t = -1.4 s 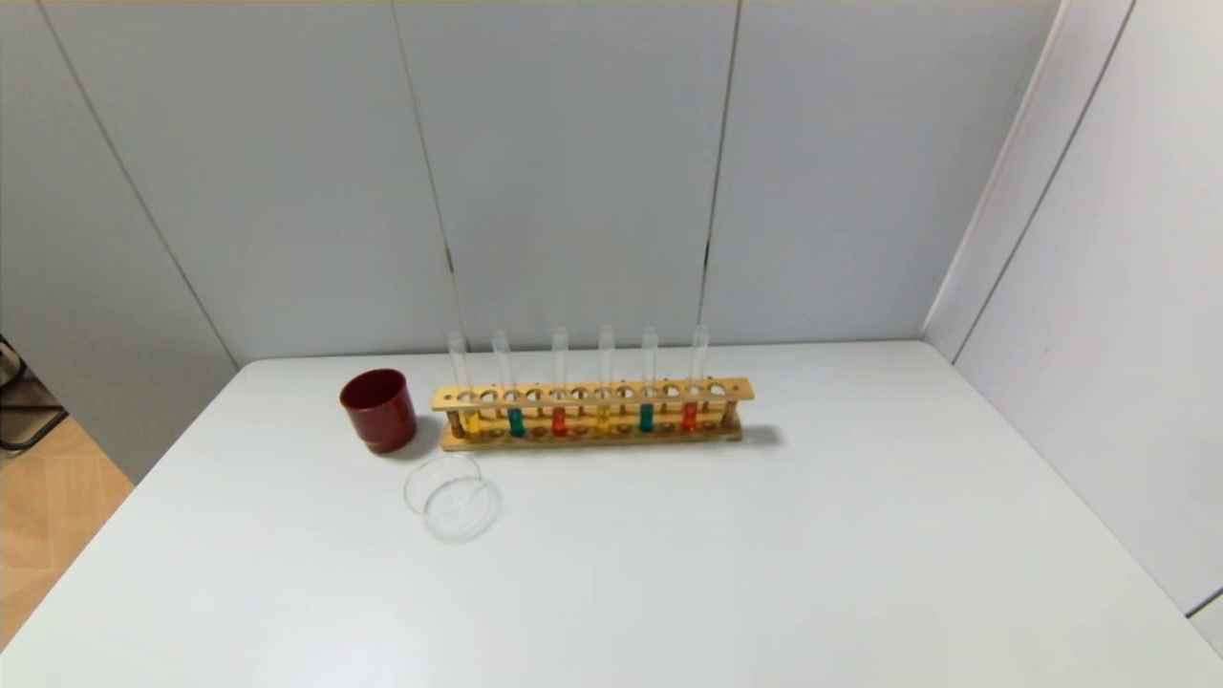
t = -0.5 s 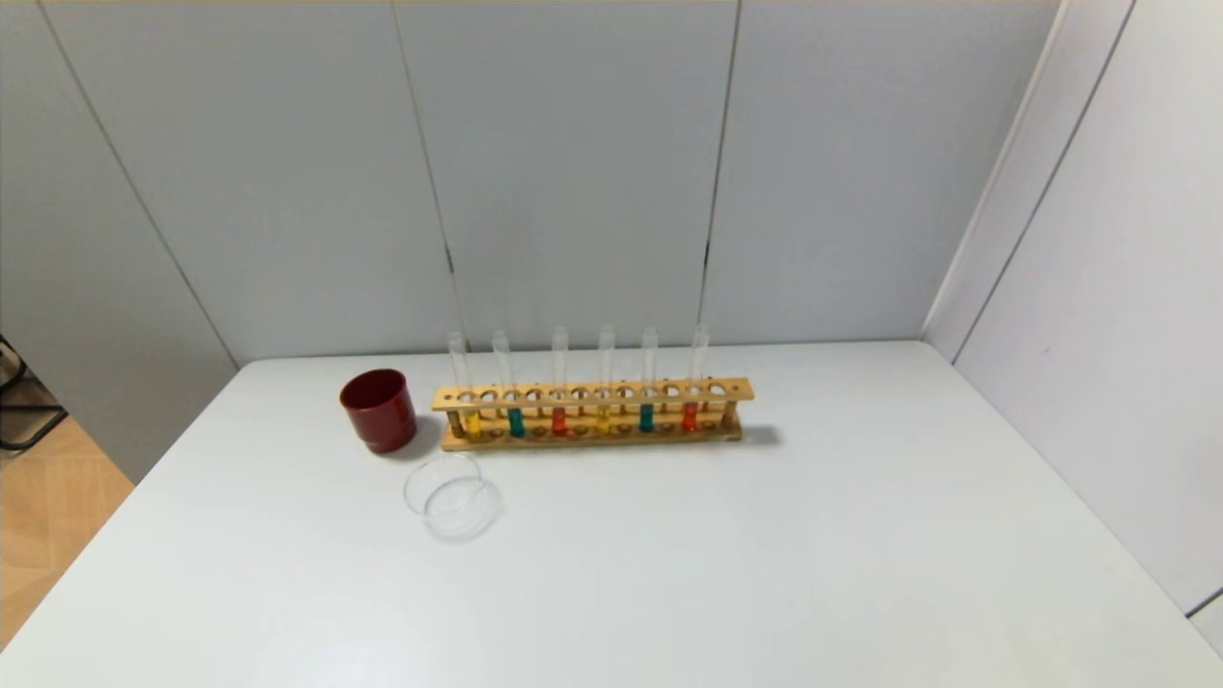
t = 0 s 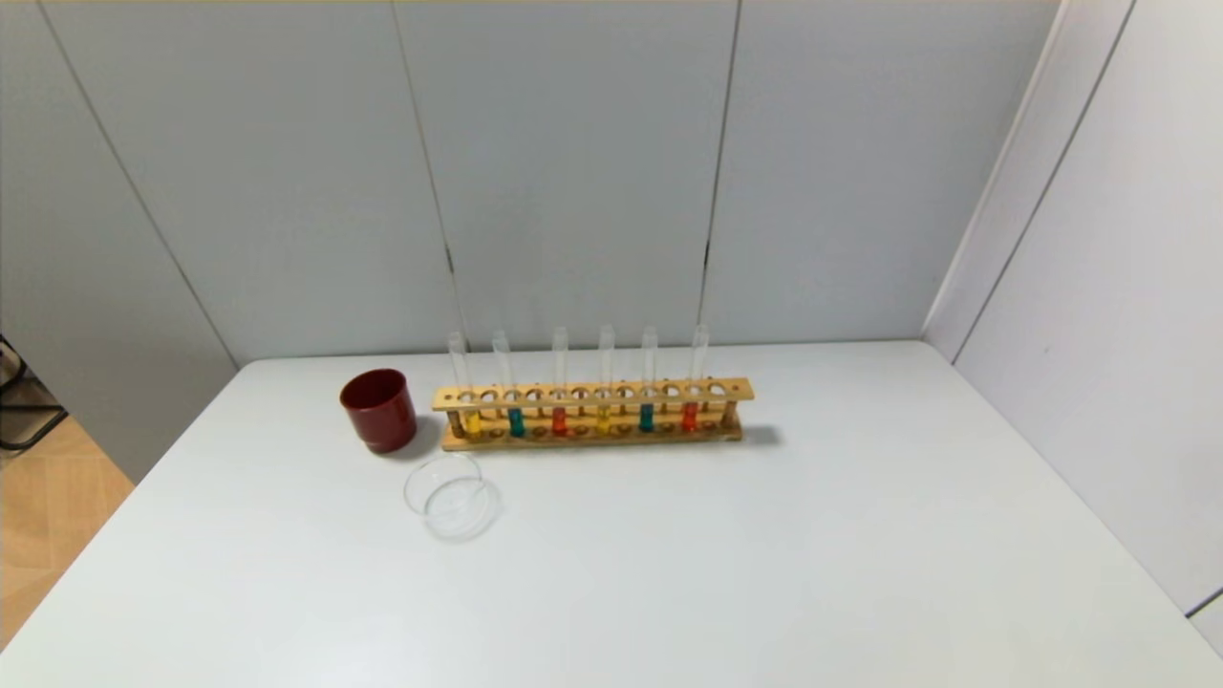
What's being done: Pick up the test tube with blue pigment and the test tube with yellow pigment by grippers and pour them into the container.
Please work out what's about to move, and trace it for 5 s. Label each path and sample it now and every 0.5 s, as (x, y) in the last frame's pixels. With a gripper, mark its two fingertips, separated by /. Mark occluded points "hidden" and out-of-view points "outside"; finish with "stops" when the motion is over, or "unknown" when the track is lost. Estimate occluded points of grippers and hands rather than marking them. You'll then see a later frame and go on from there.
robot's left gripper: outside outside/(46, 405) (149, 285)/(258, 302) (301, 301)/(372, 323) (369, 321)/(420, 348) (404, 347)/(445, 377) (418, 357)/(457, 388) (438, 357)/(476, 386) (447, 358)/(485, 385) (452, 358)/(486, 382) (475, 367)/(484, 373)

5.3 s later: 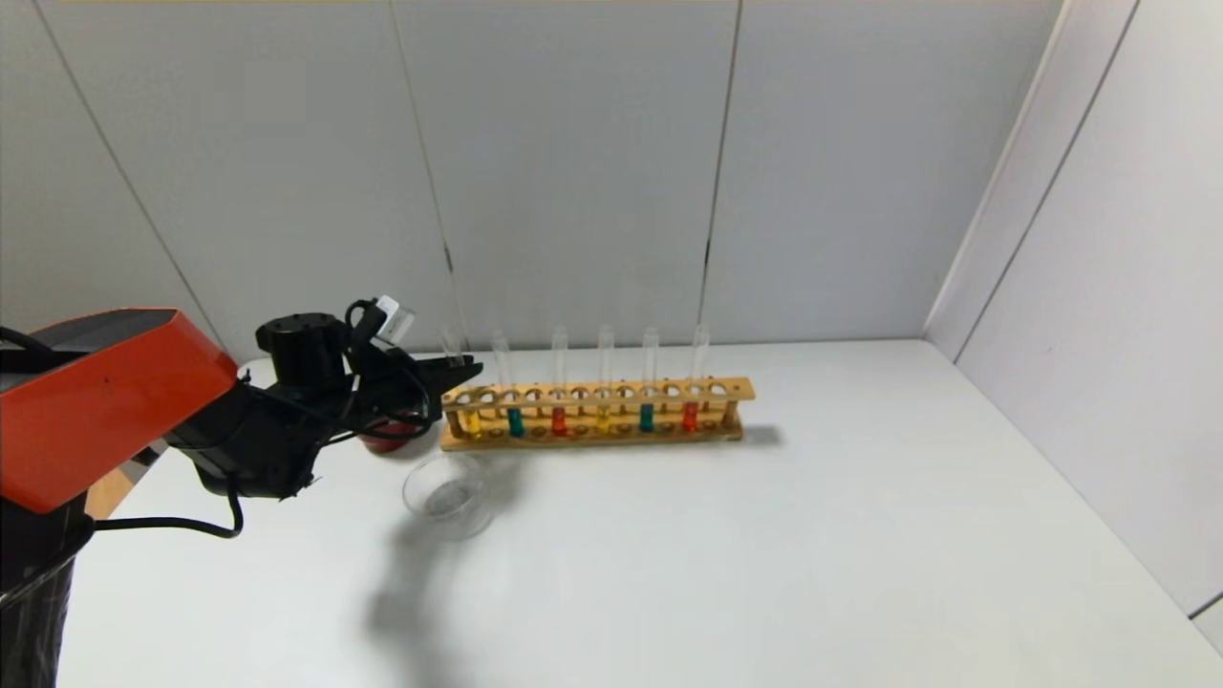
test tube with yellow pigment: (461, 382) (430, 347) (399, 312) (345, 317) (316, 395) (301, 451) (310, 459) (326, 461) (340, 462) (345, 464) (351, 463)
robot's left gripper: (476, 367)/(482, 371) (465, 337)/(472, 341) (433, 269)/(441, 272) (357, 297)/(367, 304) (320, 374)/(330, 384) (326, 429)/(334, 441) (348, 442)/(353, 455) (358, 447)/(362, 460) (371, 448)/(374, 461) (365, 451)/(366, 465) (375, 456)/(375, 470)

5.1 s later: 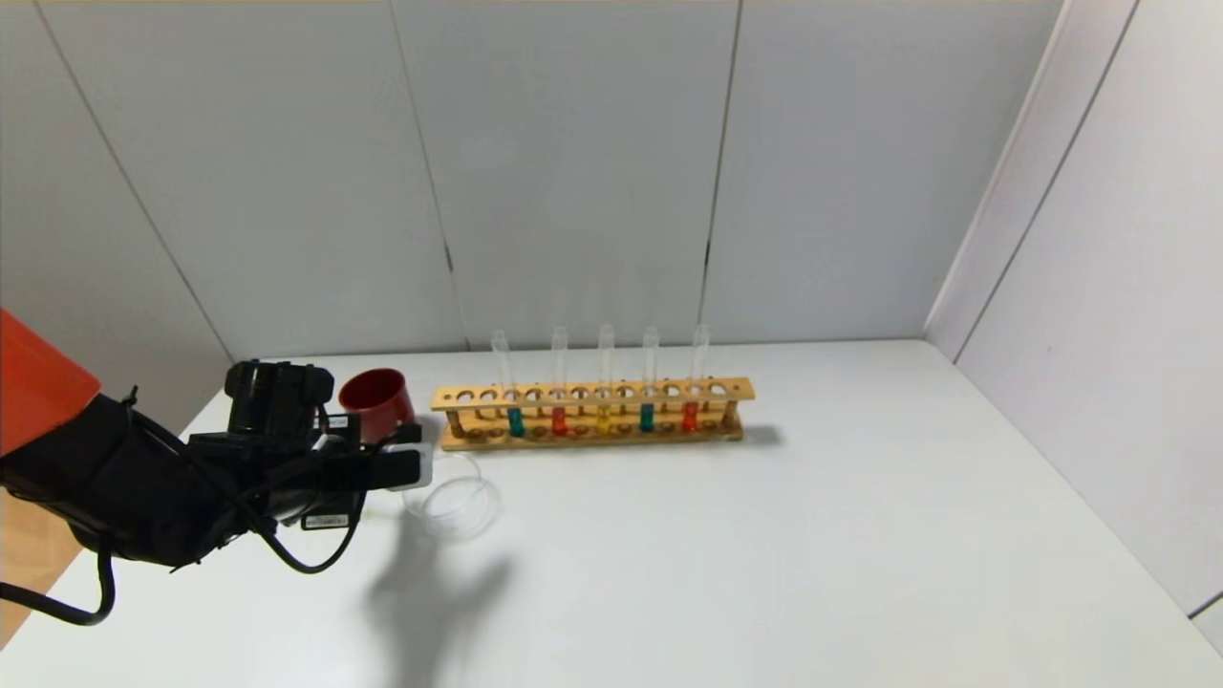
test tube with yellow pigment: (352, 462) (357, 457) (361, 457) (363, 455) (361, 451) (358, 447) (357, 445) stops

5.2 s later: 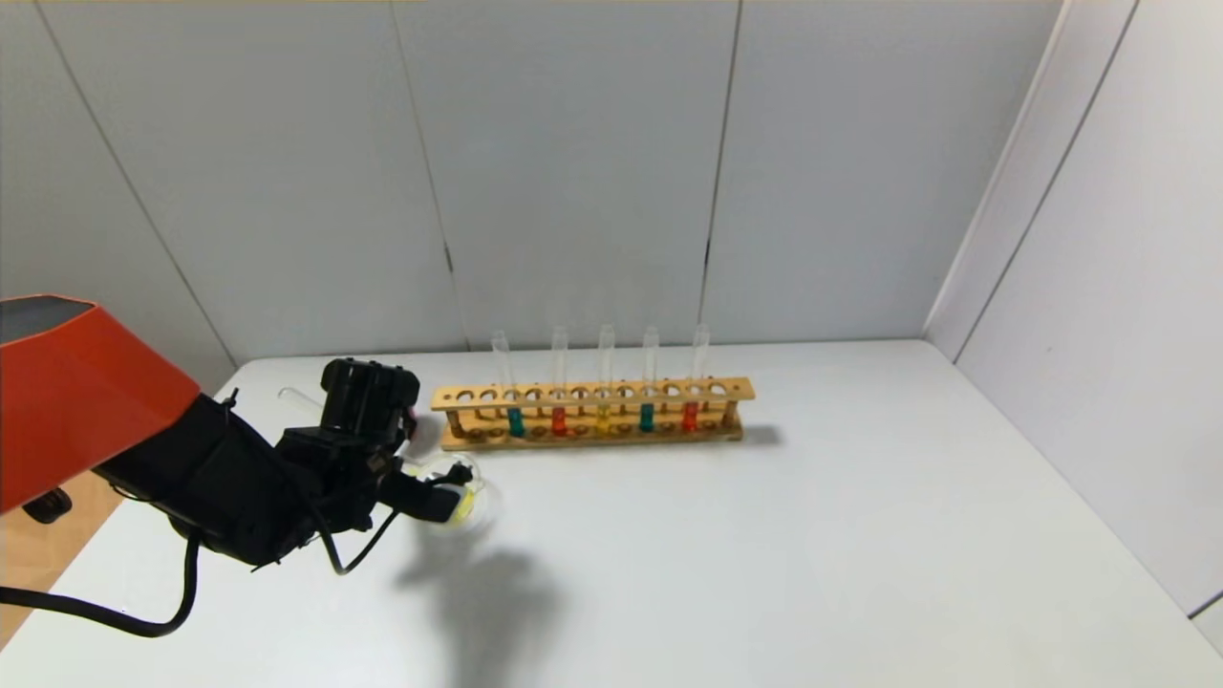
test tube with yellow pigment: (359, 436) (361, 438) (354, 421) (347, 403) (351, 364) (358, 319) (371, 337) (379, 361) (383, 373) stops
robot's left gripper: (384, 440)/(377, 453) (389, 441)/(382, 453) (381, 431)/(384, 445) (377, 390)/(391, 398) (336, 312)/(351, 314) (358, 285)/(372, 287) (373, 315)/(386, 316) (383, 336)/(396, 338) (385, 348)/(397, 349) (371, 351)/(412, 354) (329, 286)/(411, 293)

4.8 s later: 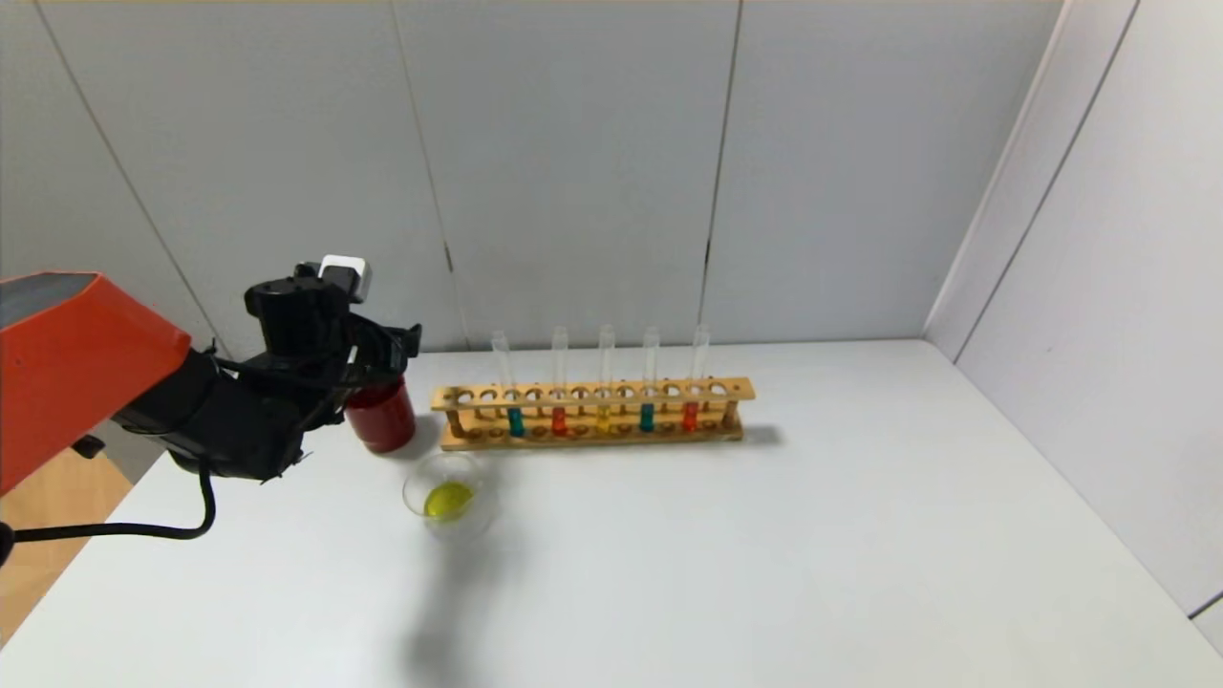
test tube with blue pigment: (508, 384) (508, 384) (508, 384) (508, 384) (508, 384) (508, 384) (508, 384) (509, 384) (507, 378) (496, 326) (435, 289)
robot's left gripper: (348, 325)/(419, 330) (333, 259)/(418, 277) (391, 315)/(444, 351) (424, 337)/(471, 372) (463, 352)/(507, 384) (485, 357)/(527, 385) (500, 357)/(541, 384) (514, 367)/(535, 381) (525, 372)/(533, 376) (515, 326)/(523, 330) (474, 226)/(483, 230)

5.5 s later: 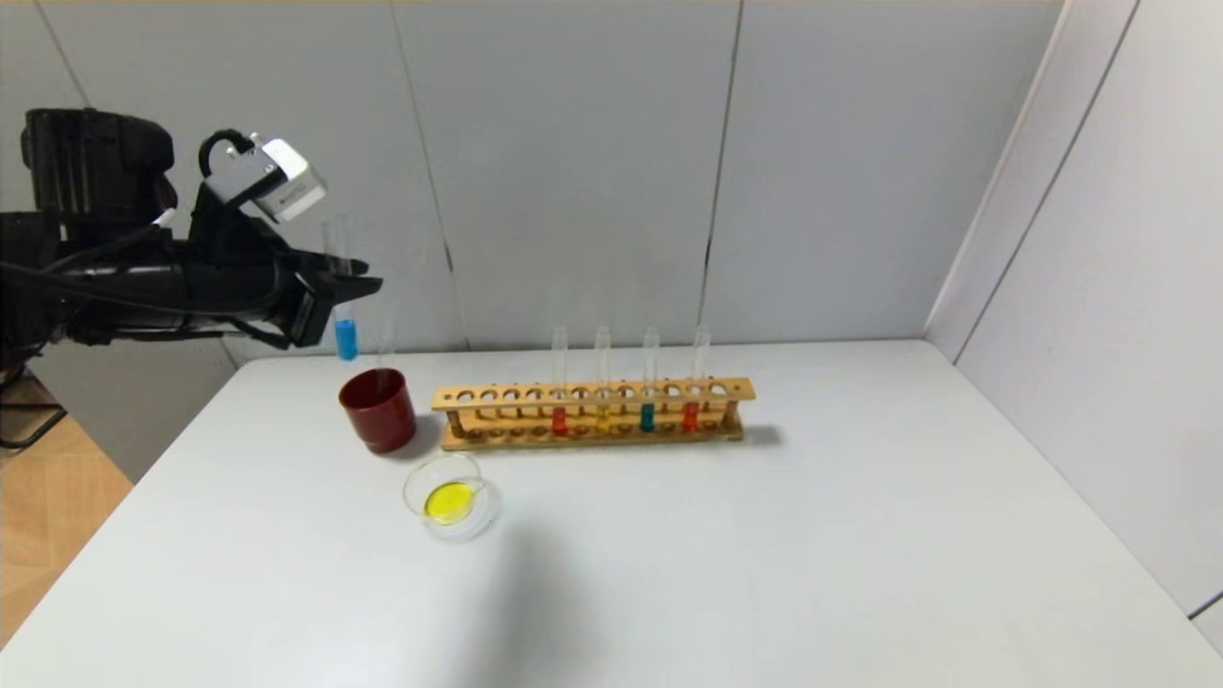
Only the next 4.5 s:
test tube with blue pigment: (340, 289) (307, 368) (304, 414) (303, 447) (314, 452) (330, 453) (341, 453) (351, 453) (359, 451) (363, 449)
robot's left gripper: (370, 273)/(380, 282) (331, 357)/(339, 370) (326, 412)/(332, 425) (338, 446)/(342, 461) (343, 441)/(345, 455) (349, 447)/(349, 461) (359, 455)/(359, 469) (364, 455)/(362, 470) stops

